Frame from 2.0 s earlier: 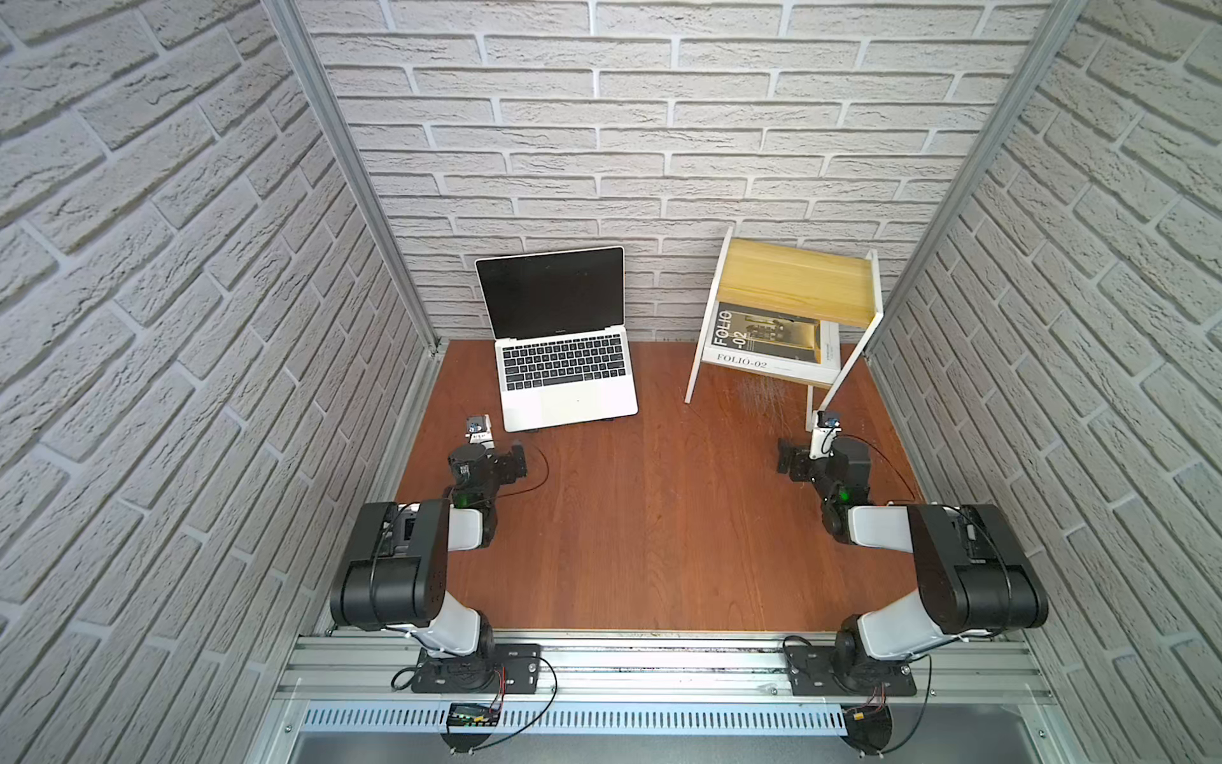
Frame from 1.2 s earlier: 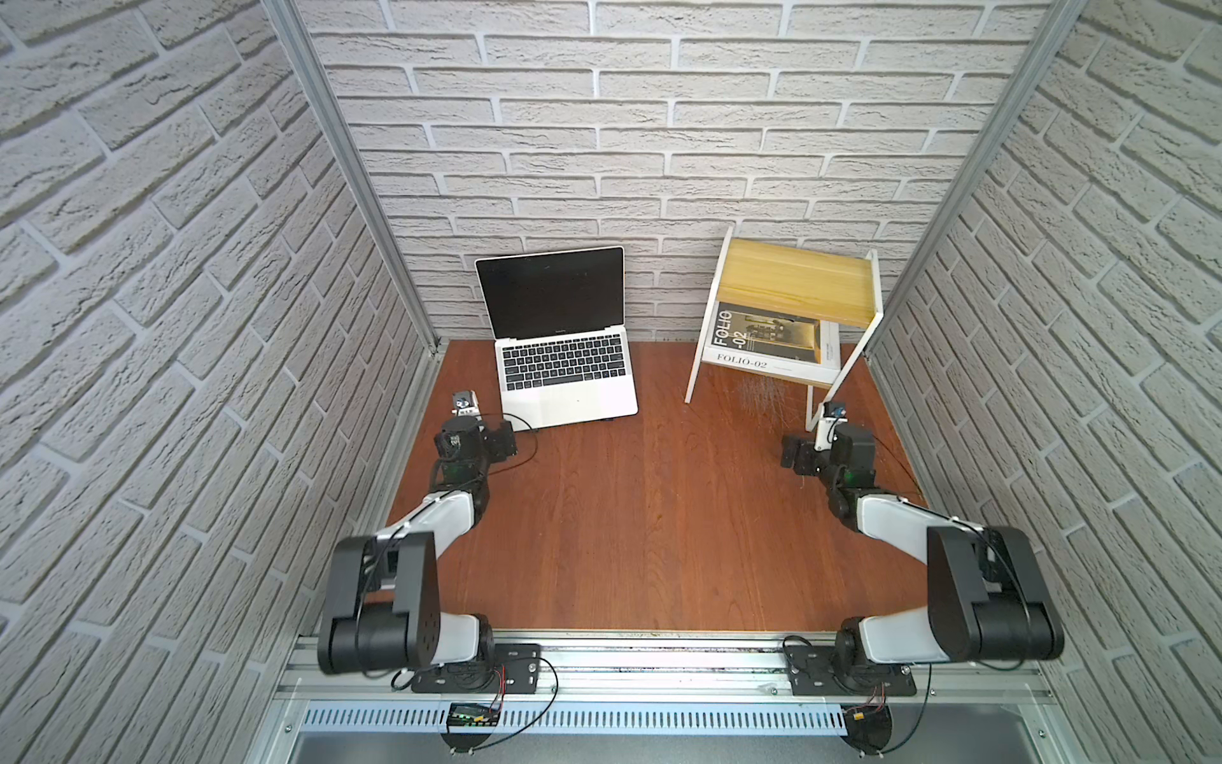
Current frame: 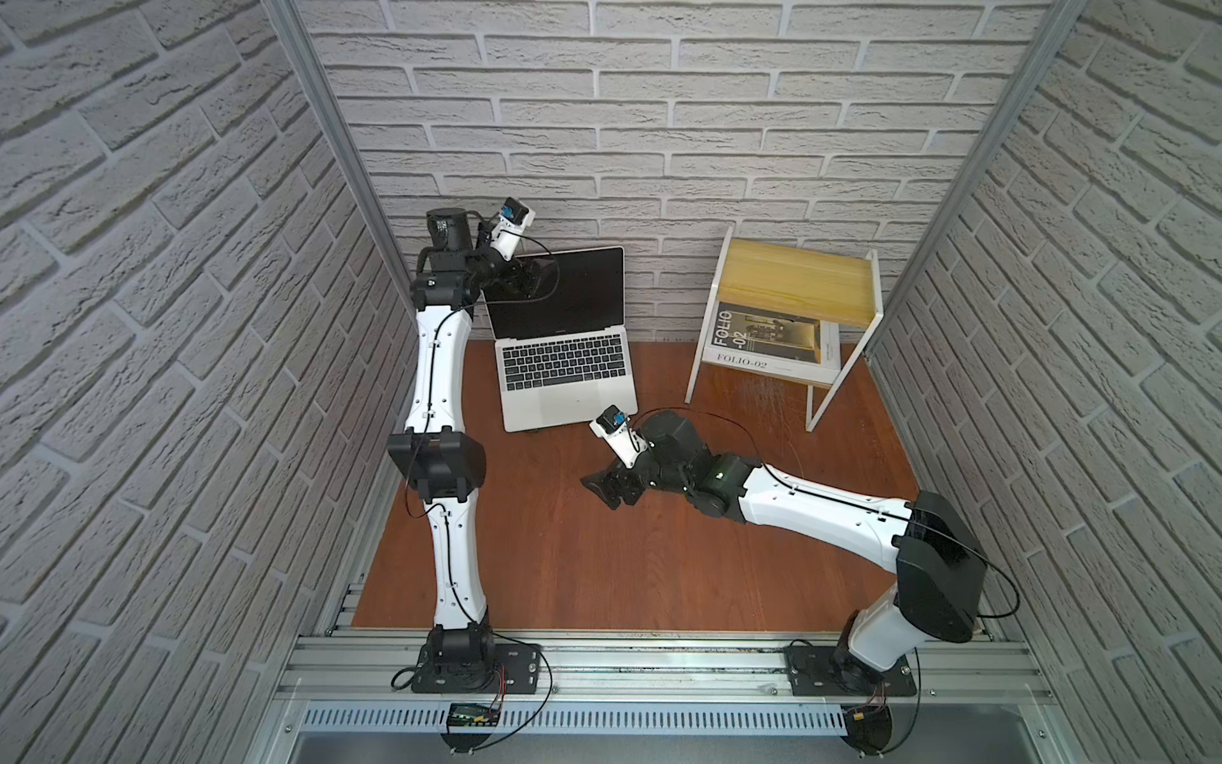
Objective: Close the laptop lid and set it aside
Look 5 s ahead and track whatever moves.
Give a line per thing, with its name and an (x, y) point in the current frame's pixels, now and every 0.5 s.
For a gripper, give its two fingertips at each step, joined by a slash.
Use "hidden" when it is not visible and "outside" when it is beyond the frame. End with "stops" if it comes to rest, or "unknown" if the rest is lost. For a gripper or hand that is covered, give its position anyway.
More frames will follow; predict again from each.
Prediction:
robot's left gripper: (518, 235)/(552, 262) (518, 242)/(550, 271) (539, 248)/(565, 284) (536, 225)/(565, 262) (530, 246)/(558, 279) (535, 251)/(554, 279) (547, 261)/(562, 289) (559, 272)/(575, 301) (564, 274)/(581, 302) (570, 286)/(587, 313) (573, 297)/(589, 323)
robot's right gripper: (582, 481)/(609, 450) (573, 498)/(598, 467) (571, 498)/(596, 467) (572, 499)/(597, 469) (573, 505)/(597, 475) (570, 507)/(595, 476) (578, 504)/(604, 473) (620, 448)/(654, 440) (580, 412)/(604, 408) (582, 416)/(605, 413) (591, 421)/(613, 419)

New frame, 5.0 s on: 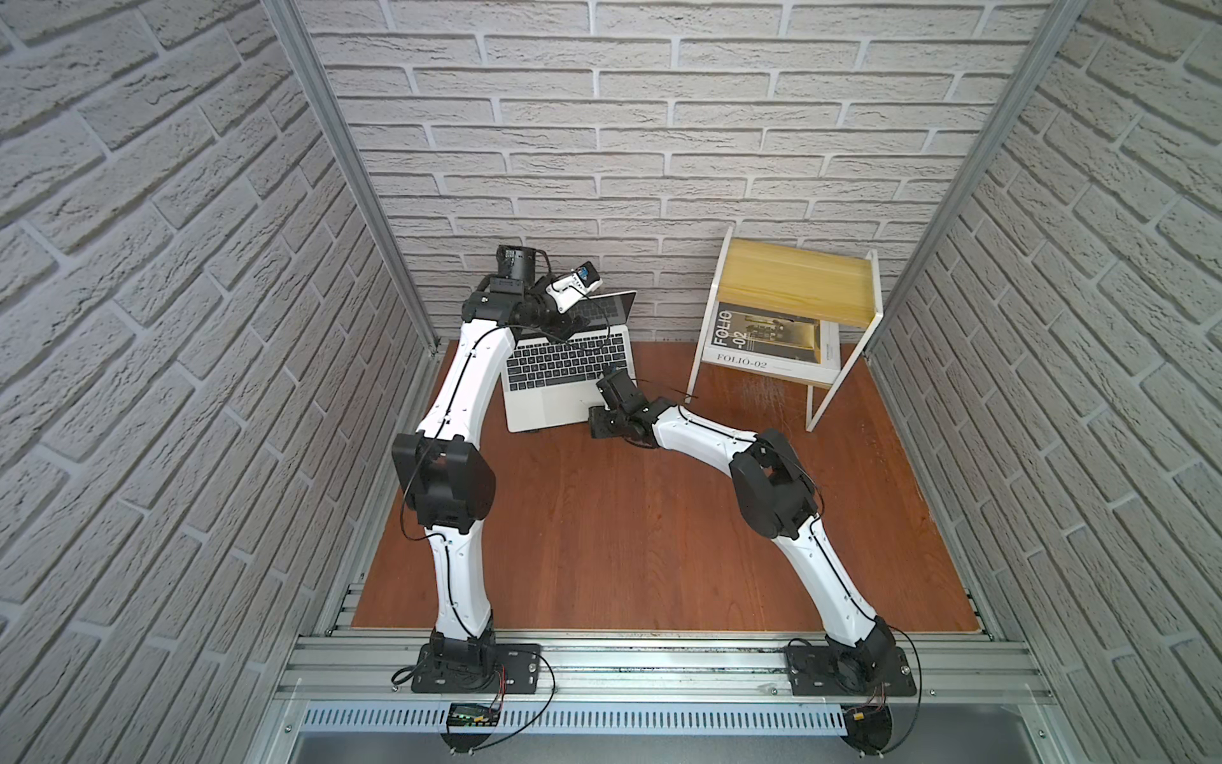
robot's left gripper: (573, 297)/(589, 322) (576, 317)/(593, 342) (582, 342)/(601, 368) (582, 343)/(606, 374) (578, 348)/(604, 376) (581, 342)/(608, 372) (586, 339)/(612, 370) (579, 335)/(610, 366) (476, 348)/(516, 342) (481, 389)/(509, 374) (486, 402)/(510, 387)
robot's right gripper: (590, 420)/(612, 418) (599, 432)/(621, 430) (643, 421)/(668, 416) (650, 383)/(677, 379) (596, 310)/(621, 308) (622, 297)/(645, 299) (610, 319)/(630, 320) (607, 329)/(626, 329) (607, 360)/(626, 360) (610, 370)/(631, 371) (614, 375)/(637, 376)

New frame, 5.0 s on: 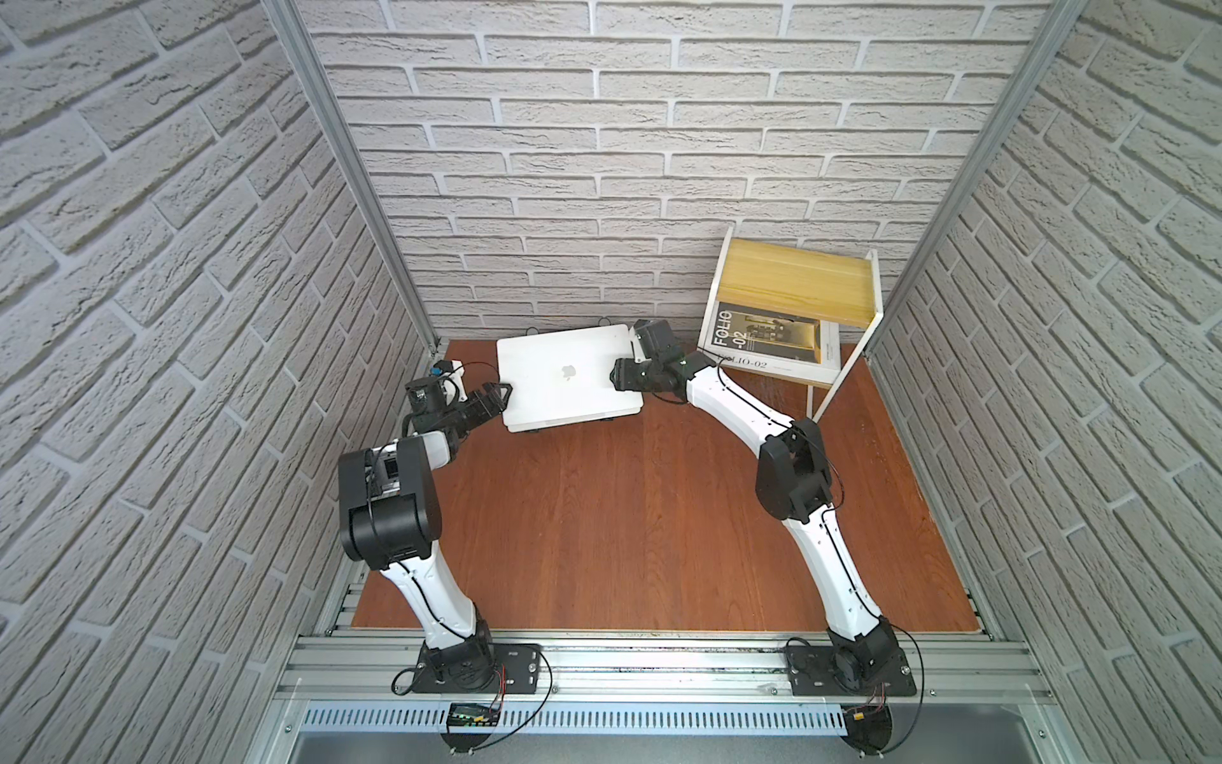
robot's left gripper: (486, 402)/(510, 388) (489, 393)/(511, 381) (495, 398)/(517, 386) (499, 403)/(521, 392) (506, 389)/(523, 379) (507, 388)/(515, 383) (504, 387)/(511, 383) (501, 386)/(508, 381) (499, 387)/(507, 382) stops
robot's right gripper: (615, 375)/(638, 376) (621, 373)/(645, 376) (620, 374)/(643, 377) (615, 382)/(641, 385) (609, 381)/(629, 386) (612, 379)/(626, 384) (612, 383)/(623, 388) (611, 384)/(621, 391) (611, 378)/(618, 385) (602, 370)/(606, 374) (600, 373)/(603, 376)

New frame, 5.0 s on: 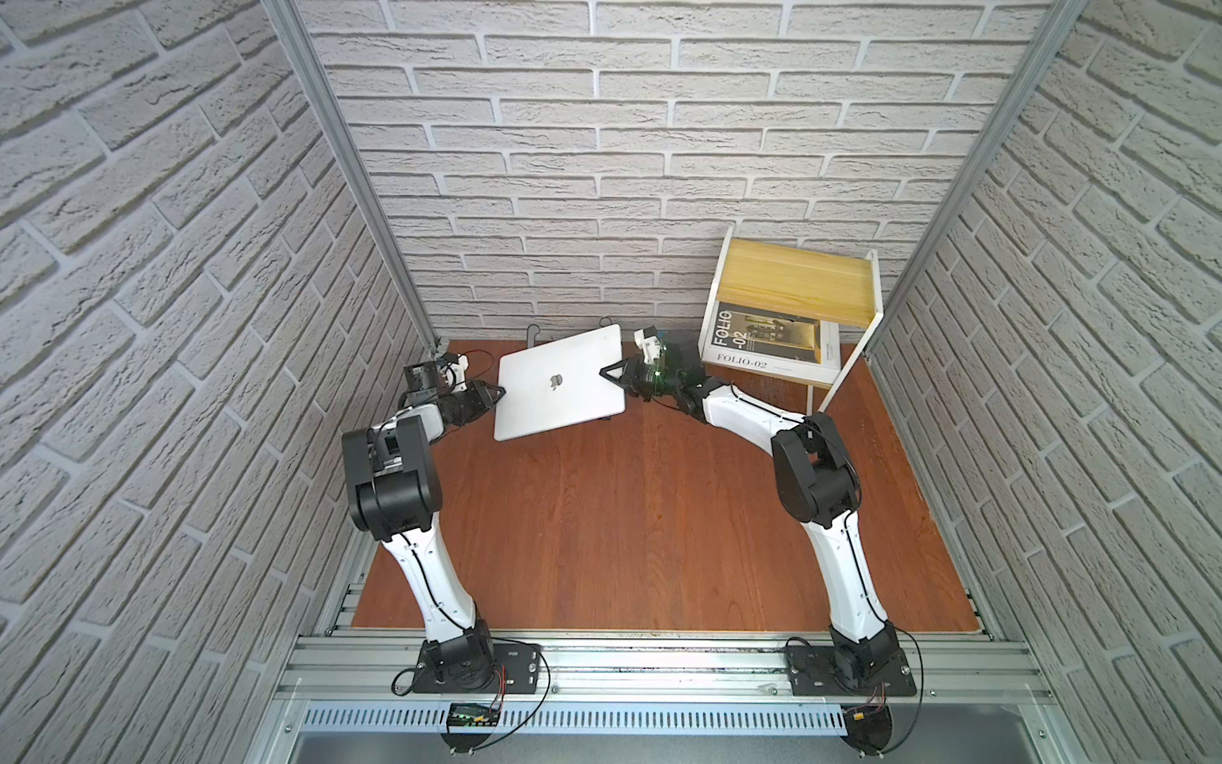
silver laptop: (559, 384) (561, 414) (584, 348) (675, 294) (746, 253) (773, 253) (787, 257) (794, 258) (796, 263) stops
robot's left gripper: (498, 396)/(506, 390) (468, 371)/(477, 362) (490, 345)/(507, 335) (534, 324)/(569, 324) (606, 334)/(643, 346) (619, 345)/(655, 355) (619, 348)/(655, 359) stops
robot's right gripper: (601, 373)/(603, 376) (600, 392)/(604, 395) (636, 334)/(639, 337) (738, 283)/(741, 287) (809, 253)/(809, 260) (830, 246)/(830, 254) (849, 253)/(849, 260) (857, 257)/(857, 266) (867, 266)/(867, 279) (868, 260)/(871, 280) (885, 257)/(887, 278)

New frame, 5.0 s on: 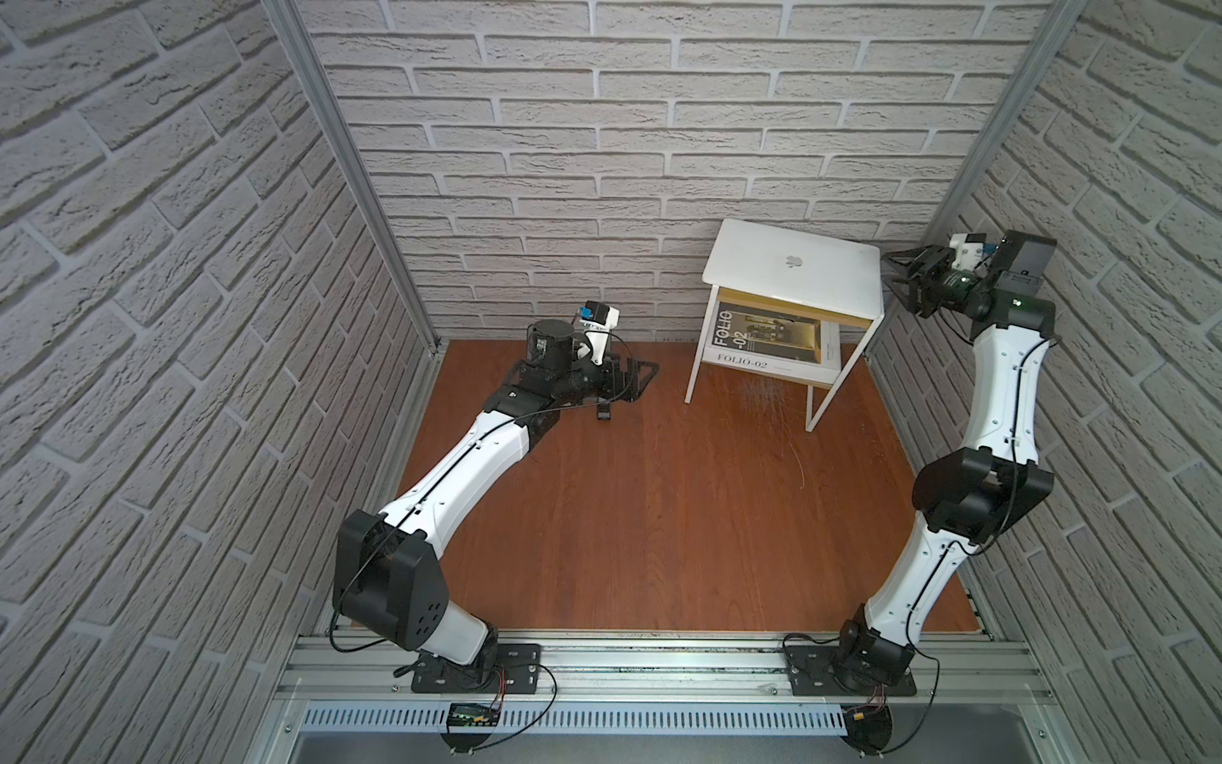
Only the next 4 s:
robot's left gripper: (620, 358)/(656, 367) (617, 357)/(653, 367) (606, 361)/(643, 368) (586, 367)/(626, 376) (515, 426)/(566, 430) (438, 472)/(486, 453) (447, 467)/(493, 454) (469, 450)/(514, 444) (467, 451)/(510, 444)
robot's right gripper: (885, 257)/(887, 278) (890, 263)/(894, 285) (901, 270)/(917, 308) (859, 351)/(888, 379) (789, 448)/(829, 452) (809, 468)/(860, 474) (791, 469)/(839, 472) (783, 454)/(827, 456) (785, 440)/(828, 443)

